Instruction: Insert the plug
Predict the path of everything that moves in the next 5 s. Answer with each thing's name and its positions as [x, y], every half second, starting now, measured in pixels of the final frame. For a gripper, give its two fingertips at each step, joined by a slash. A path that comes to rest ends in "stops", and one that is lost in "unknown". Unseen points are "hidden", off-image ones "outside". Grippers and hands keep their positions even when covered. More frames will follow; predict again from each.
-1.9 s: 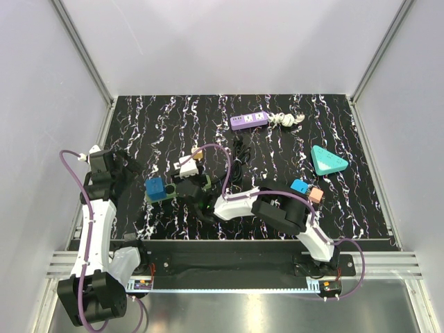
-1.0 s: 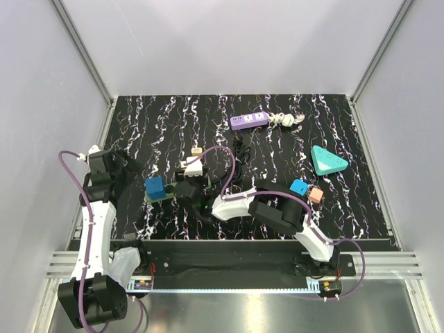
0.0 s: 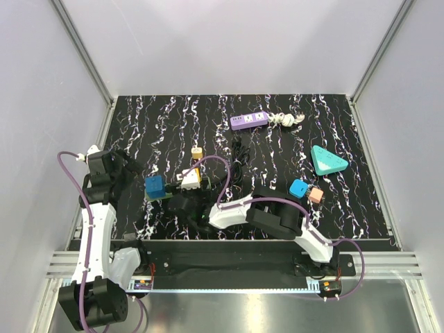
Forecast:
left gripper: [142, 169]/[125, 152] [142, 169]/[124, 151] [142, 169]/[124, 151] [142, 169]/[124, 150] [149, 168]/[131, 150] [158, 168]/[141, 149] [168, 167]/[151, 149] [205, 166]/[196, 147] [217, 174]/[206, 164] [220, 179]/[209, 169] [217, 181]/[207, 172]
right gripper: [180, 182]/[204, 179] [180, 182]/[205, 177] [182, 180]/[203, 174] [184, 177]/[202, 171] [191, 178]/[205, 169] [200, 180]/[209, 168] [209, 182]/[214, 166] [240, 186]/[243, 167] [262, 195]/[267, 173] stops

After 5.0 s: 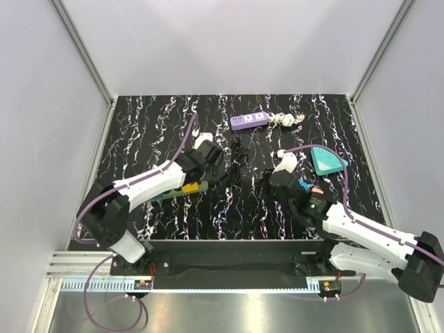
small pale yellow plug: hidden [197, 153] [197, 153] [194, 154] [205, 151] [228, 152] [237, 169] [239, 174] [240, 175] [253, 167] [293, 154]
left gripper: [216, 181]/[207, 172] [207, 151]/[194, 149] [210, 141]/[194, 141] [205, 153]/[187, 150] [209, 152]/[202, 150] [228, 154]/[230, 149] [236, 172]/[239, 167] [238, 178]/[241, 171] [237, 180]/[239, 173] [229, 182]/[230, 167] [201, 180]/[197, 157]
right gripper: [261, 194]/[266, 173] [260, 194]/[267, 169] [255, 191]/[266, 167] [259, 194]/[268, 170] [254, 192]/[266, 171] [241, 186]/[258, 168] [233, 184]/[247, 163] [233, 182]/[244, 166] [237, 180]/[243, 170] [251, 172]/[257, 165] [290, 154]/[298, 155]

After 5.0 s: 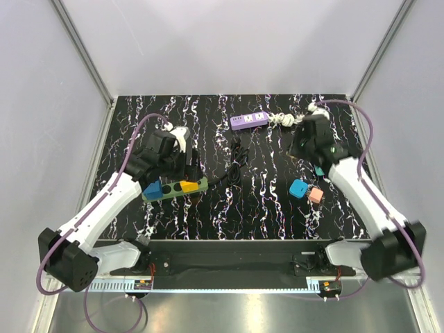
small pale yellow plug: [294, 154] [328, 148] [352, 141] [347, 156] [328, 174] [327, 163] [322, 152] stops
teal triangular power strip: [327, 161] [327, 161] [327, 161] [326, 161] [309, 169] stops
left gripper: [201, 180]/[196, 157] [201, 187]/[199, 162] stops
right gripper: [291, 154]/[298, 155] [324, 145]/[333, 147] [347, 139]/[356, 140] [344, 153]/[352, 155] [324, 170]/[334, 172] [323, 159]/[332, 162] [318, 148]/[327, 151] stops

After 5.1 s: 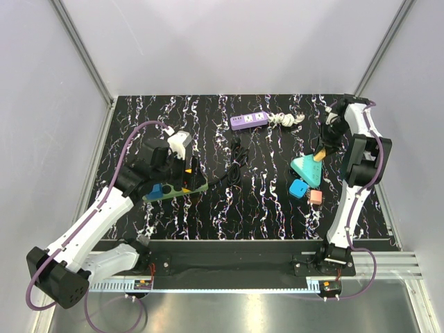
pink plug: [316, 197] [316, 198] [316, 198] [316, 198] [316, 198] [316, 198] [316, 194] [301, 184] [264, 179] [241, 179] [234, 178]
left gripper: [203, 187]/[198, 163] [203, 187]/[198, 162] [203, 187]/[198, 162] [203, 186]/[197, 162] [203, 186]/[197, 163] [204, 187]/[198, 164] [204, 186]/[198, 163] [210, 184]/[200, 162] [221, 181]/[209, 160] [228, 179]/[220, 165] [231, 178]/[224, 166]
right gripper: [316, 151]/[325, 154] [310, 153]/[320, 157] [309, 153]/[320, 155] [308, 139]/[327, 149] [308, 163]/[328, 175] [308, 189]/[327, 198] [309, 190]/[324, 195] [297, 181]/[308, 184] [259, 177]/[269, 179] [238, 176]/[245, 184] [232, 174]/[239, 184]

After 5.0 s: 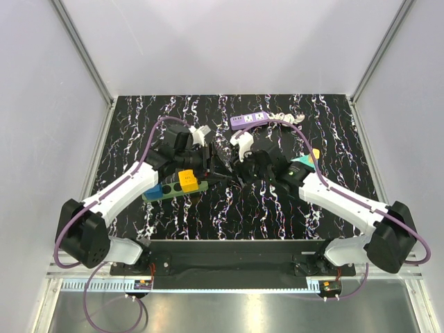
pink plug: [234, 178] [230, 178] [226, 178] [225, 180] [226, 176] [225, 162] [224, 153] [225, 152] [225, 150] [235, 145] [272, 154]
left gripper: [231, 178]/[224, 166] [228, 172]/[221, 162] [225, 170]/[220, 161] [225, 181]/[224, 173] [226, 177]/[228, 172] [223, 163]/[225, 158] [219, 154]/[221, 148] [218, 154]/[220, 148] [219, 152]/[221, 147] [220, 158]/[218, 150] [218, 166]/[207, 149]
right gripper: [232, 174]/[239, 184] [228, 174]/[234, 184] [225, 174]/[231, 185] [226, 175]/[232, 187] [230, 168]/[237, 190] [234, 157]/[241, 175] [231, 151]/[236, 159] [227, 152]/[230, 157] [228, 153]/[230, 157] [237, 147]/[238, 152] [273, 154]/[276, 159]

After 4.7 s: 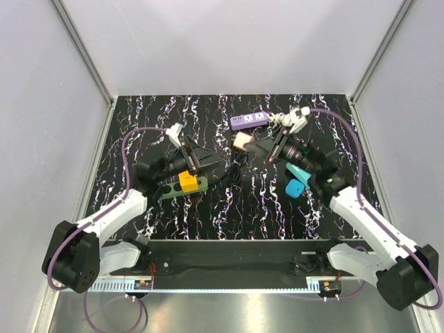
pink plug: [243, 141] [300, 166] [314, 169] [316, 173] [315, 174] [314, 174] [314, 174] [313, 175] stops
left gripper: [222, 163]/[216, 153] [215, 169]/[199, 146] [211, 175]/[197, 153] [210, 177]/[196, 154] [210, 177]/[196, 154] [210, 177]/[195, 154] [209, 177]/[194, 154] [209, 177]/[194, 154] [209, 177]/[194, 154] [208, 176]/[192, 153] [206, 174]/[190, 152]
right gripper: [246, 142]/[246, 148] [297, 164]/[304, 170] [311, 166]/[319, 172] [313, 170]/[321, 175] [312, 171]/[320, 175] [312, 171]/[320, 175] [312, 171]/[320, 175] [310, 172]/[319, 176] [308, 171]/[318, 175] [306, 170]/[319, 174] [310, 156]/[329, 162]

